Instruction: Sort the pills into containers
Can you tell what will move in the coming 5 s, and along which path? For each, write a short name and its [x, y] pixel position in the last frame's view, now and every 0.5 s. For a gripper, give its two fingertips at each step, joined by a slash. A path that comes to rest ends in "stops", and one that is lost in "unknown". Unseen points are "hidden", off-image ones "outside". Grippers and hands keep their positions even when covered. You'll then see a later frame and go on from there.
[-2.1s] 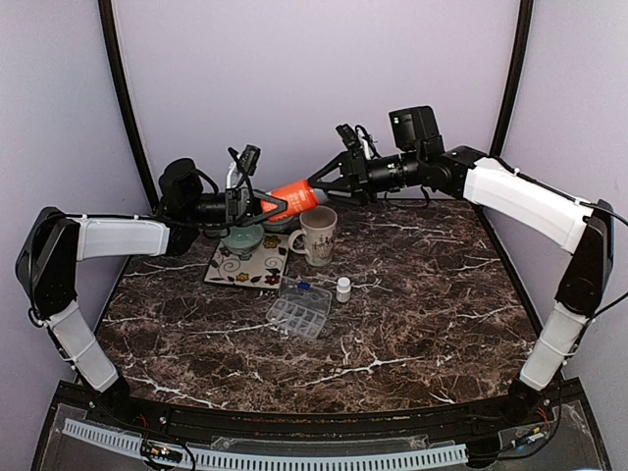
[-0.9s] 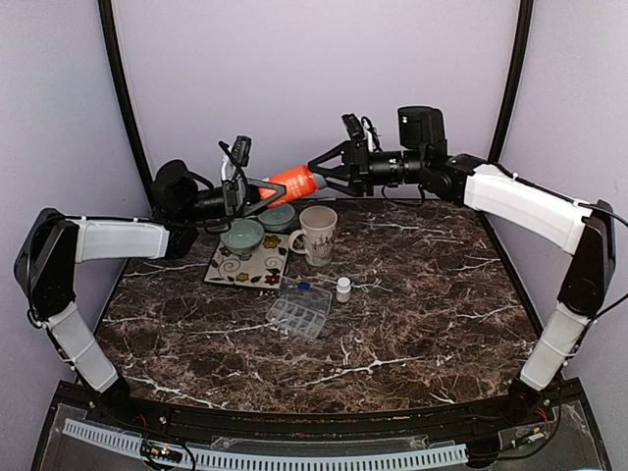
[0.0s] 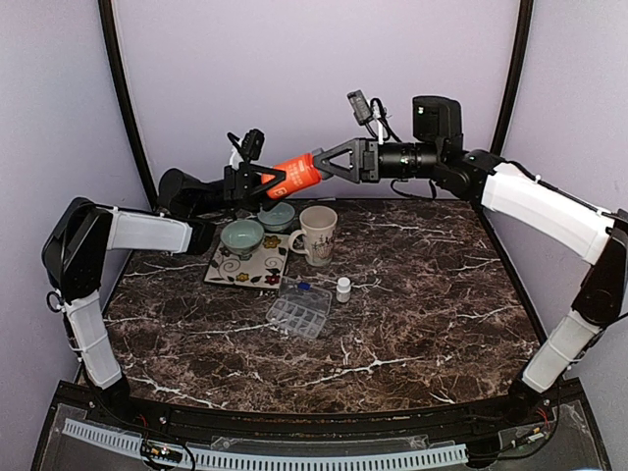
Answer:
orange pill bottle with grey cap: [294, 175] [297, 164] [298, 162] [302, 160] [305, 162] [302, 183] [300, 195] [300, 199] [298, 203] [294, 205] [289, 203]
robot's left gripper: [297, 186]/[285, 177] [302, 176]/[288, 165] [305, 175]/[291, 168] [303, 169]/[296, 167] [299, 169]/[307, 176] [291, 187]/[305, 201] [286, 193]/[304, 213] [284, 197]/[303, 216] [283, 202]/[302, 220] [278, 204]/[297, 221] [272, 202]/[292, 218]
robot's right gripper: [313, 165]/[320, 164] [315, 156]/[323, 149] [315, 154]/[323, 151] [316, 144]/[324, 151] [316, 143]/[324, 155] [311, 164]/[319, 178] [309, 174]/[317, 190] [308, 177]/[317, 192] [306, 179]/[319, 196] [305, 180]/[320, 195] [308, 175]/[324, 190]

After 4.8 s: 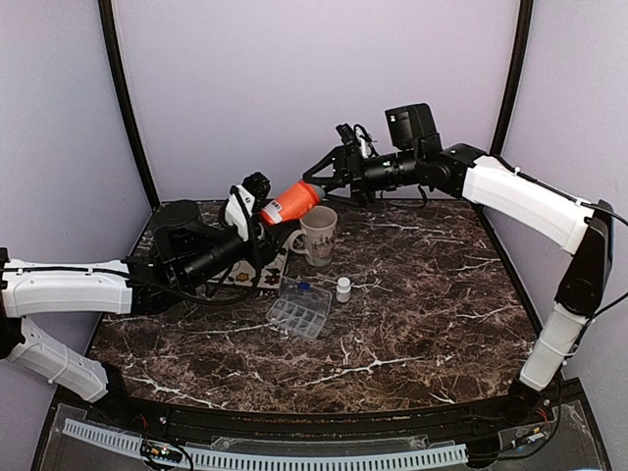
orange pill bottle with grey cap: [291, 203] [284, 201] [273, 196] [263, 192] [274, 194] [287, 204] stops
robot's left gripper: [275, 203]/[294, 219] [269, 204]/[289, 219] [254, 196]/[273, 207] [252, 198]/[267, 206] [268, 203]/[272, 205] [285, 214]/[280, 211] [291, 216]/[283, 210] stops
robot's right gripper: [307, 178]/[322, 193] [309, 177]/[326, 192] [314, 171]/[332, 183] [314, 170]/[333, 176] [316, 180]/[334, 181] [315, 186]/[332, 184] [313, 189]/[326, 187] [313, 189]/[325, 187] [312, 191]/[324, 189] [311, 195]/[321, 193] [310, 196]/[318, 195]

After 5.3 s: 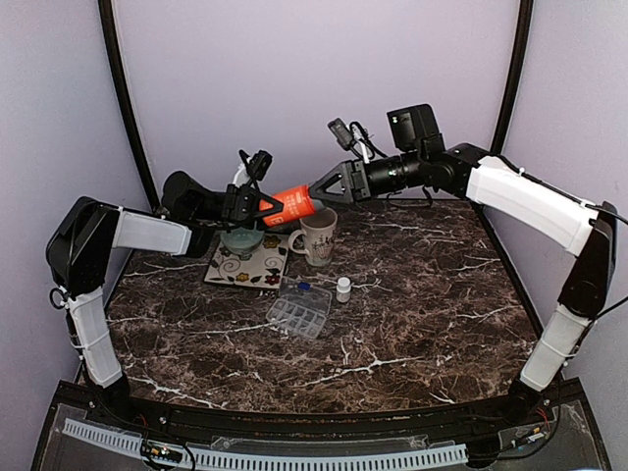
orange pill bottle with grey cap: [290, 205] [290, 204] [290, 196] [295, 196] [301, 200] [306, 201] [301, 205] [295, 207] [282, 197] [285, 201] [300, 211]
robot's left gripper: [292, 215]/[282, 209] [291, 214]/[283, 209] [287, 203]/[284, 205] [288, 196]/[297, 210] [286, 202]/[302, 224] [287, 196]/[305, 217] [278, 198]/[296, 219] [280, 205]/[296, 226] [272, 206]/[288, 224] [281, 201]/[288, 210] [295, 220]/[292, 220]
robot's right gripper: [310, 194]/[317, 194] [308, 192]/[316, 196] [307, 182]/[315, 190] [312, 176]/[319, 187] [312, 184]/[319, 196] [313, 179]/[321, 190] [304, 181]/[317, 196] [307, 182]/[322, 197] [314, 177]/[329, 191] [325, 186]/[340, 192] [325, 189]/[341, 192]

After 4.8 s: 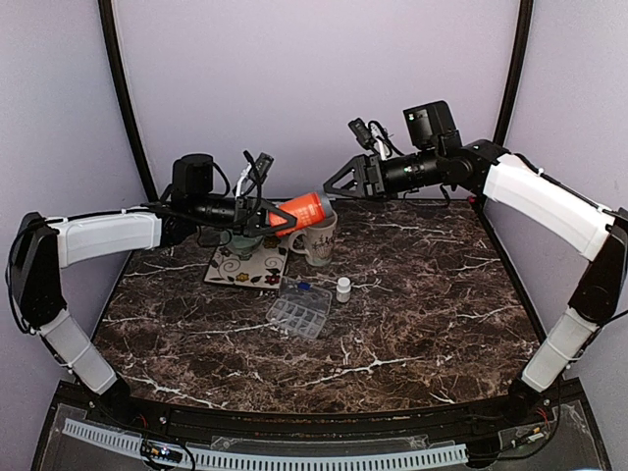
orange pill bottle with grey cap: [299, 212] [300, 210] [301, 209] [301, 210] [296, 204] [294, 198] [298, 201] [299, 204] [300, 205] [302, 205] [302, 209]
robot's left gripper: [294, 220]/[293, 222] [297, 219]/[292, 217] [300, 218]/[293, 215] [301, 219]/[293, 216] [293, 214]/[289, 214] [291, 201]/[295, 210] [287, 205]/[296, 221] [285, 202]/[299, 224] [283, 199]/[299, 222] [282, 199]/[298, 222] [280, 203]/[297, 229]
robot's right gripper: [325, 188]/[341, 192] [324, 190]/[338, 193] [317, 197]/[330, 200] [318, 199]/[326, 201] [311, 194]/[319, 199] [311, 181]/[318, 188] [310, 187]/[316, 197] [310, 187]/[316, 197] [310, 186]/[316, 196] [310, 186]/[316, 197] [308, 191]/[315, 203]

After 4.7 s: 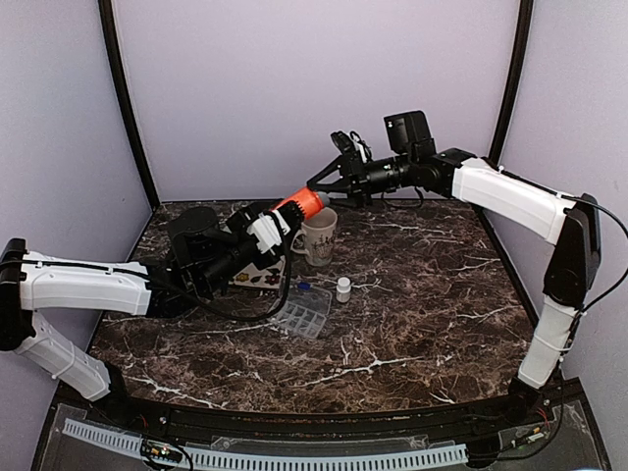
orange pill bottle with grey cap: [302, 205] [301, 214] [299, 217] [301, 217] [306, 217] [315, 213] [344, 202] [382, 200] [406, 224] [413, 234] [412, 237]
robot's left gripper: [281, 201]/[297, 224] [279, 207]/[296, 235] [276, 206]/[295, 235] [276, 206]/[295, 236] [275, 206]/[296, 236] [272, 196]/[296, 227] [253, 190]/[280, 215] [250, 197]/[277, 219] stops
robot's right gripper: [309, 187]/[316, 198] [308, 198]/[316, 211] [307, 198]/[316, 211] [310, 198]/[319, 211] [314, 197]/[323, 210] [321, 193]/[331, 205] [357, 174]/[369, 183] [383, 179]/[399, 183] [402, 209]/[419, 207] [407, 219]/[424, 215] [407, 225]/[423, 221]

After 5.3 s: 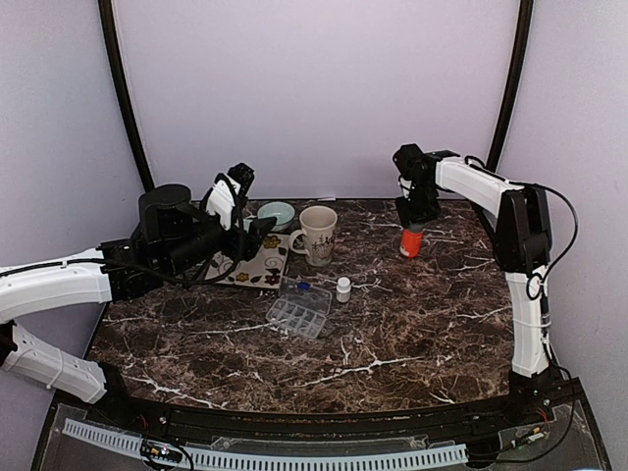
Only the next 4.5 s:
robot's left gripper: [247, 200]/[274, 220] [246, 199]/[273, 219] [247, 199]/[274, 219] [244, 199]/[275, 223] [227, 171]/[266, 190] [212, 205]/[249, 222] [215, 229]/[247, 242] [231, 244]/[263, 259] stops
robot's right gripper: [406, 225]/[422, 221] [404, 225]/[424, 221] [401, 226]/[424, 221] [400, 206]/[430, 200] [378, 157]/[417, 154] [365, 177]/[385, 178] [347, 222]/[363, 220] [334, 259]/[350, 256] [334, 273]/[351, 270] [333, 281]/[349, 277]

